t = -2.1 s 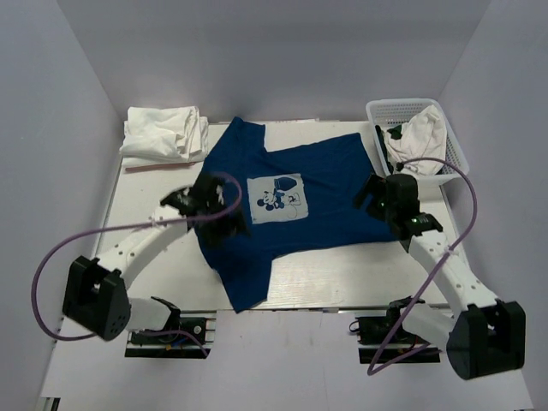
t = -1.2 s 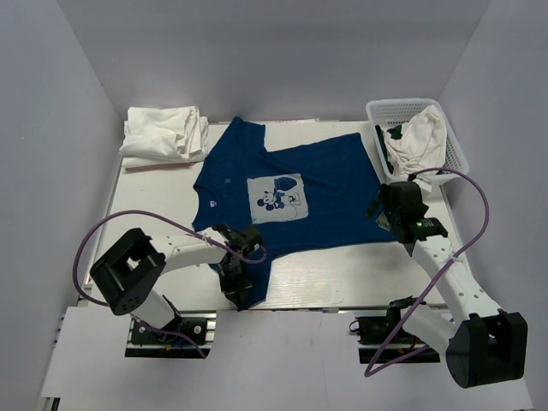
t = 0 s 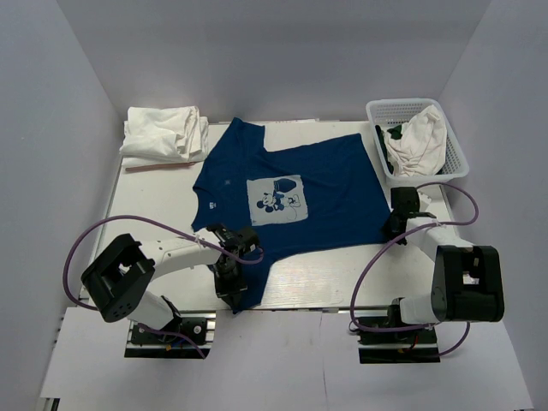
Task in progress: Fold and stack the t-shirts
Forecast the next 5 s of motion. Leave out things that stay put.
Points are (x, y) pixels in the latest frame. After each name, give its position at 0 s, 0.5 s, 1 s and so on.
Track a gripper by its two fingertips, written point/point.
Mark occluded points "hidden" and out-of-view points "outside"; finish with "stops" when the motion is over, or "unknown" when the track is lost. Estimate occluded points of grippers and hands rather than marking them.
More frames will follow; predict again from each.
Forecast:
blue cartoon-print t-shirt: (284, 205) (283, 211) (283, 212) (283, 202) (285, 194) (285, 189) (285, 189) (285, 189) (284, 190) (278, 206) (279, 215)
robot's left gripper: (235, 308)/(235, 308) (233, 310)/(233, 310) (237, 288)/(237, 288) (237, 220)/(237, 220) (232, 195)/(232, 195) (224, 175)/(224, 175) (216, 168)/(238, 158) (205, 208)/(229, 195) (212, 225)/(234, 212) (193, 247)/(216, 233) (196, 224)/(220, 209)
robot's right gripper: (387, 235)/(392, 237) (384, 255)/(384, 255) (380, 259)/(380, 259) (384, 225)/(384, 225) (388, 210)/(388, 210) (382, 203)/(382, 203) (373, 190)/(381, 193) (359, 204)/(384, 213) (351, 214)/(374, 223) (354, 231)/(376, 242) (352, 231)/(374, 240)

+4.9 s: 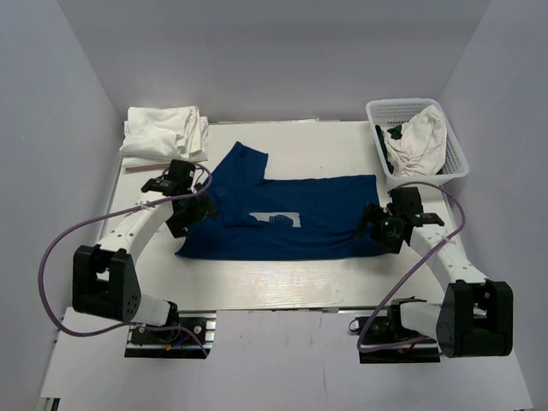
robot's left gripper: (190, 234)/(214, 219) (212, 229)/(236, 217) (222, 225)/(245, 213) (228, 227)/(251, 217) (238, 207)/(242, 205) (242, 198)/(257, 193) (258, 189)/(273, 184) (243, 185)/(267, 177) (245, 215)/(269, 207) (259, 207)/(282, 200) (271, 203)/(294, 196)
robot's right gripper: (352, 237)/(375, 247) (346, 224)/(368, 233) (347, 197)/(369, 206) (355, 198)/(378, 208) (356, 202)/(379, 211) (356, 204)/(380, 213) (356, 205)/(380, 214) (354, 206)/(378, 215) stops

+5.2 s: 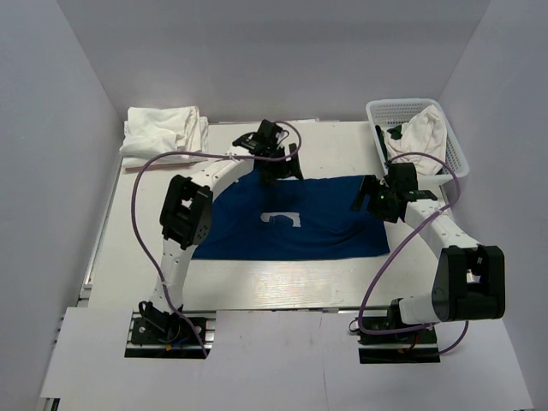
blue cartoon-print t-shirt: (279, 215) (279, 215) (279, 215) (279, 215) (279, 215) (279, 215) (279, 216) (280, 218) (281, 223) (283, 228) (283, 231)
robot's left gripper: (278, 185)/(301, 179) (239, 143)/(263, 136) (224, 149)/(246, 144) (237, 149)/(237, 149) (227, 152)/(227, 152) (224, 145)/(224, 145) (223, 151)/(223, 151) (214, 161)/(214, 161) (204, 197)/(204, 197) (196, 251)/(214, 243) (199, 223)/(225, 212)
robot's right gripper: (352, 207)/(375, 215) (347, 182)/(371, 188) (345, 183)/(369, 187) (346, 184)/(371, 187) (341, 170)/(364, 178) (341, 171)/(361, 181) (351, 180)/(354, 181) (357, 183)/(357, 183) (359, 195)/(359, 195) (360, 223)/(377, 231) (361, 205)/(386, 216)

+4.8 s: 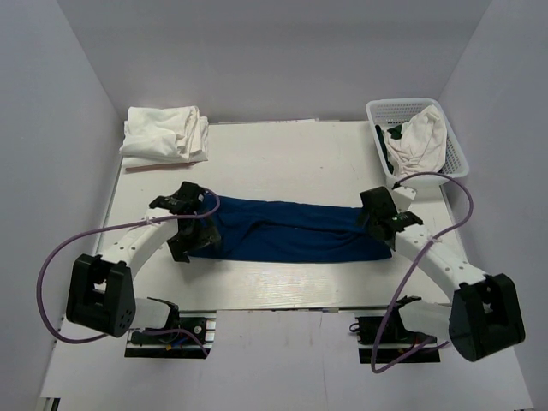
robot's left gripper: (189, 259)/(216, 247) (210, 210)/(234, 201) (206, 216)/(231, 207) (215, 226)/(240, 217) (224, 228)/(248, 222) (249, 228)/(249, 228) (237, 244)/(262, 239) (239, 222)/(265, 220) (216, 220)/(242, 212) (210, 240)/(233, 234) (217, 241)/(217, 241)
robot's right gripper: (365, 222)/(390, 235) (354, 206)/(379, 215) (345, 224)/(370, 229) (344, 224)/(369, 230) (345, 224)/(370, 230) (346, 226)/(371, 231) (346, 227)/(371, 232) (345, 226)/(371, 229) (303, 223)/(324, 215) (257, 242)/(272, 225) (247, 237)/(262, 219)

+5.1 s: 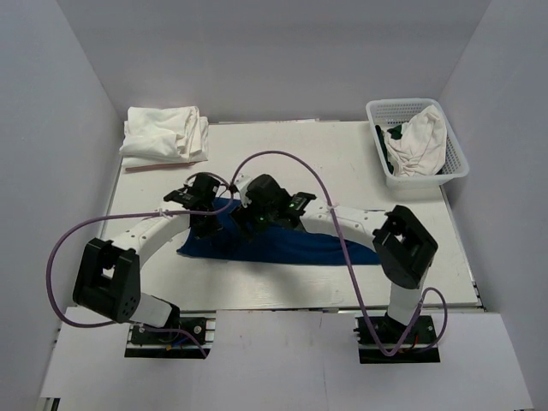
robot's left gripper: (213, 236)/(213, 236) (208, 234)/(208, 234) (193, 244)/(217, 231) (167, 248)/(192, 230) (175, 241)/(200, 225) (203, 237)/(228, 227) (206, 244)/(231, 233) (215, 263)/(238, 254) (205, 240)/(232, 232) (204, 234)/(225, 226) (208, 225)/(218, 221)
robot's right gripper: (239, 234)/(254, 218) (235, 231)/(248, 221) (234, 240)/(246, 228) (221, 235)/(234, 223) (247, 227)/(247, 227) (253, 234)/(256, 231) (270, 252)/(285, 236) (264, 230)/(287, 216) (255, 224)/(278, 212) (251, 223)/(270, 215) (249, 220)/(267, 213)

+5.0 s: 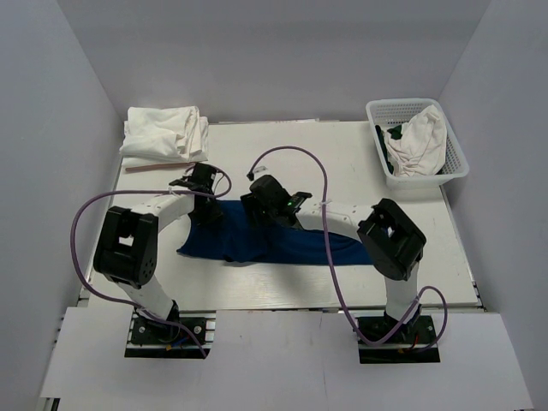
blue cartoon-print t-shirt: (284, 233) (284, 233) (284, 233) (284, 233) (284, 233) (284, 232) (284, 232) (286, 231) (292, 210) (265, 213) (260, 210)
robot's left gripper: (208, 225)/(218, 221) (215, 204)/(215, 204) (212, 215)/(219, 212) (218, 218)/(218, 218) (218, 201)/(218, 201) (200, 207)/(223, 200) (186, 221)/(211, 209) (226, 219)/(247, 207) (263, 153)/(279, 141) (279, 138)/(292, 126) (254, 121)/(270, 108)
robot's right gripper: (249, 220)/(267, 213) (251, 220)/(268, 213) (252, 219)/(269, 213) (254, 212)/(272, 205) (256, 212)/(274, 205) (257, 210)/(278, 203) (262, 212)/(287, 204) (310, 214)/(335, 211) (294, 242)/(313, 230) (262, 265)/(267, 249) (273, 249)/(281, 225)

